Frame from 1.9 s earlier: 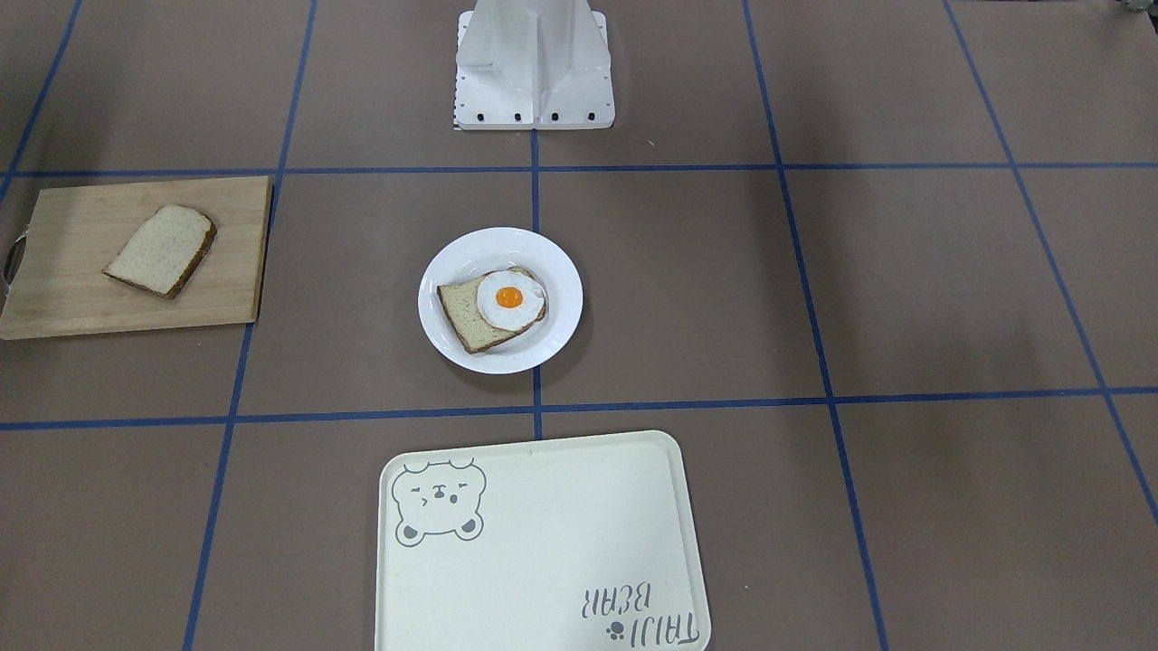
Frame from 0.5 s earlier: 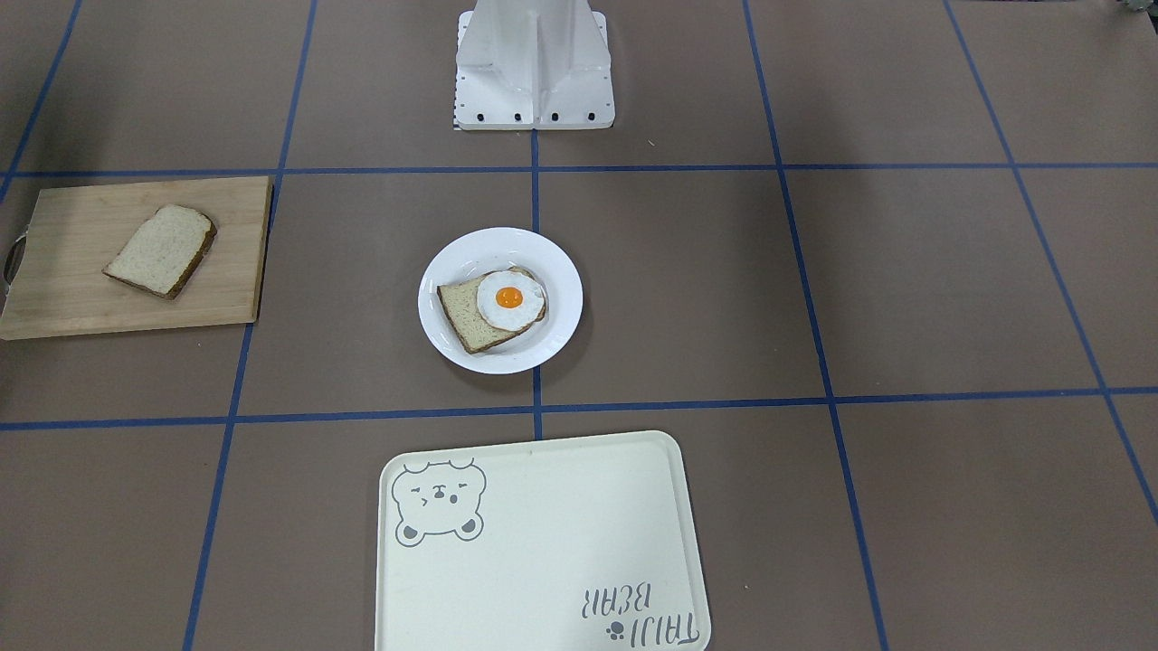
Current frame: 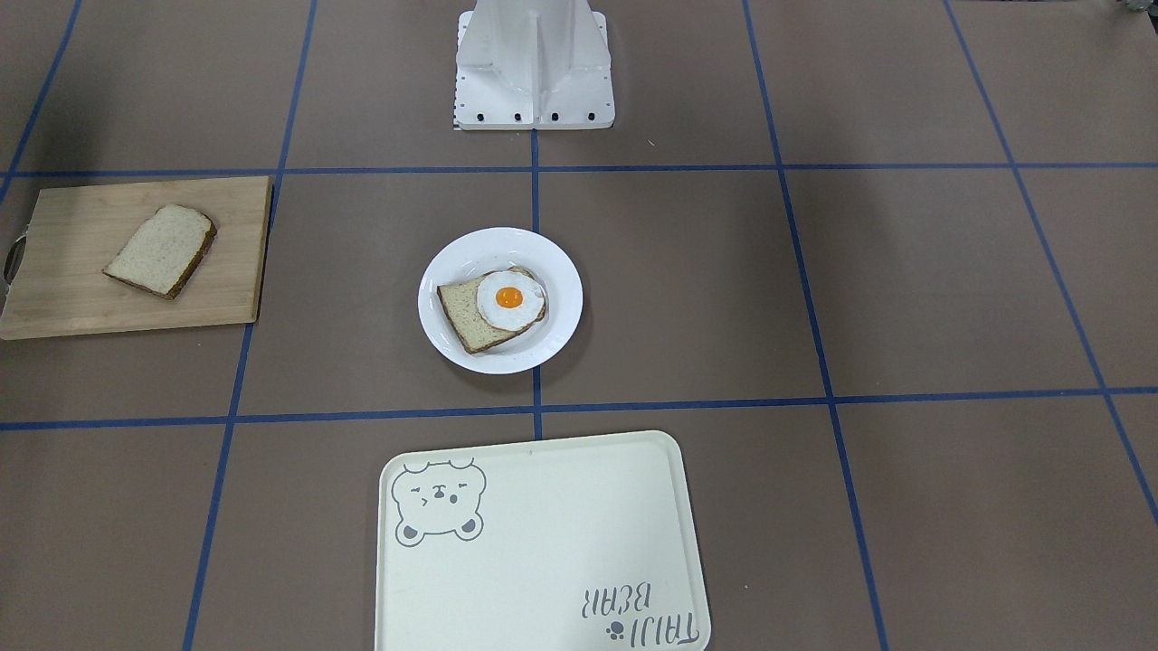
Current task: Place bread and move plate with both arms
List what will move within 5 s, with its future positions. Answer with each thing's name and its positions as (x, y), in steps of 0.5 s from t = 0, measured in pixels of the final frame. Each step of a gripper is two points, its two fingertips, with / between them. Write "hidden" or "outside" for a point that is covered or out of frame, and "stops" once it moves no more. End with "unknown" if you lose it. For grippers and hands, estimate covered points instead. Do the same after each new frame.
plain bread slice: (161, 250) (161, 250) (161, 250) (161, 250) (161, 248) (158, 243) (155, 238) (158, 244) (167, 261) (201, 286) (284, 313)
robot's right gripper: outside (47, 258)/outside (125, 265)/(78, 266) (142, 271)/(103, 270) (142, 270)/(104, 269) (128, 271)/(122, 271) (120, 262)/(119, 262) (99, 255)/(98, 255) (106, 271)/(105, 271) (142, 294)/(142, 294) (216, 325)/(215, 325)

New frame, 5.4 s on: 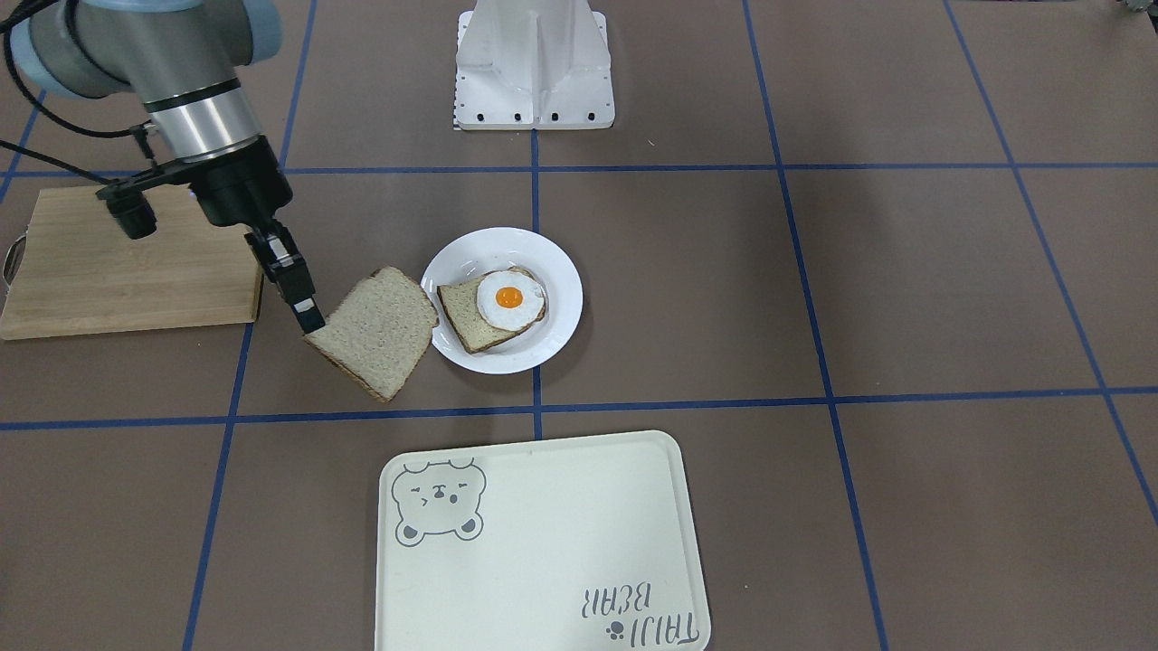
plain bread slice: (376, 333) (442, 324) (483, 318) (498, 313) stops
robot's left gripper: outside outside outside outside outside outside outside outside (1136, 237)/(1062, 195) (867, 248)/(812, 217) (675, 236)/(627, 217)
robot's right gripper: (317, 328)/(317, 328) (403, 305)/(403, 304) (450, 296)/(449, 296) (456, 297)/(456, 297) (439, 295)/(439, 295) (447, 285)/(446, 284) (452, 279)/(434, 270) (371, 321)/(314, 297) (134, 370)/(48, 357) outside outside

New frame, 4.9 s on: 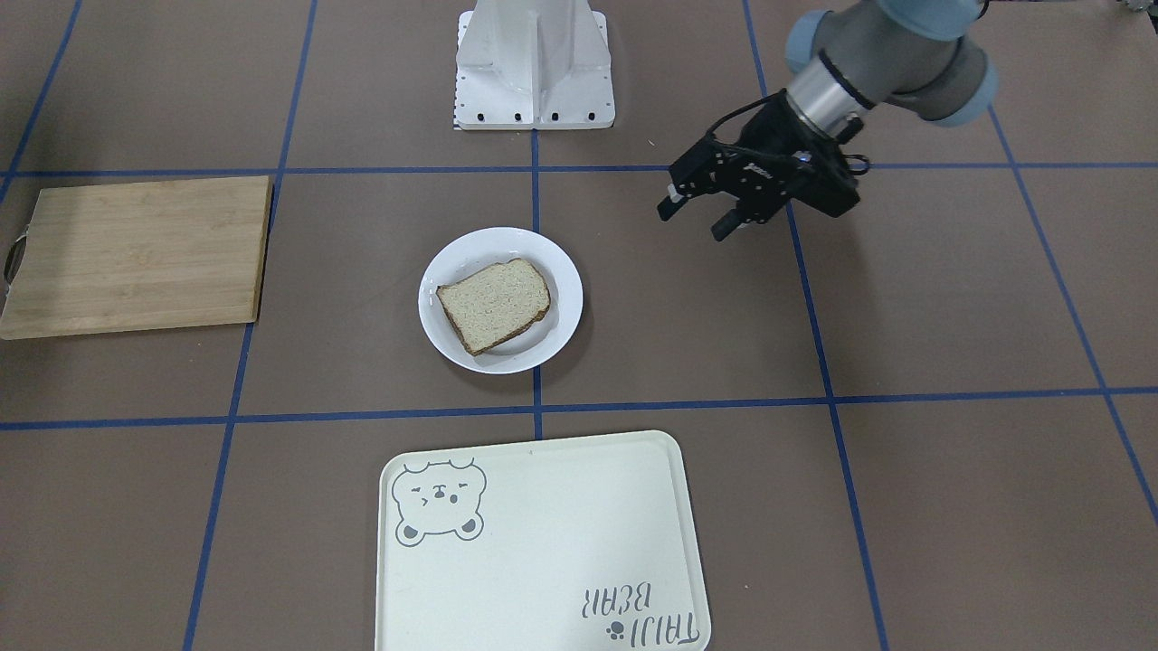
plain bread slice: (494, 306) (494, 306) (493, 306) (492, 306) (487, 307) (484, 309) (475, 307) (462, 302) (472, 346) (488, 412) (508, 492)
white round plate: (499, 300) (499, 300) (499, 301) (498, 302) (494, 304) (491, 304) (484, 301) (473, 295) (481, 336) (497, 400) (516, 476)
egg-topped bread slice: (490, 309) (490, 309) (490, 310) (490, 311) (485, 313) (482, 313) (475, 310) (464, 306) hidden hidden hidden
robot's left gripper: (710, 237)/(660, 217) (611, 246)/(568, 230) (577, 258)/(552, 250) (566, 269)/(546, 264) (557, 281)/(538, 276) (558, 285)/(540, 281) (544, 280)/(541, 279) (531, 266)/(529, 266) (536, 280)/(535, 279) (556, 369)/(555, 369) (576, 473)/(575, 474)

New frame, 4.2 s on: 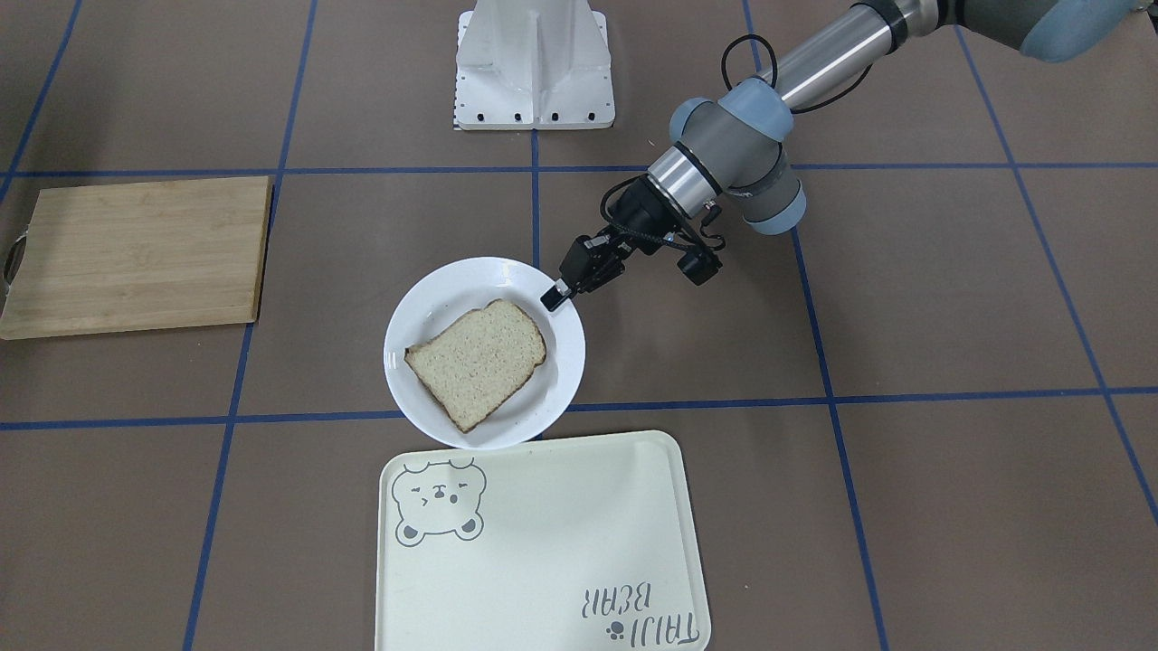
plain bread slice: (476, 363) (496, 443) (516, 523) (529, 577) (525, 570) stops
white round plate: (485, 353) (504, 429) (524, 506) (536, 559) (530, 556) stops
robot's left gripper: (546, 306)/(544, 305) (566, 416)/(565, 416) (580, 492)/(579, 493) (570, 484)/(566, 487) (596, 435)/(570, 444) (630, 368)/(585, 365) (793, 344)/(725, 326) (1032, 337)/(947, 316) outside outside outside

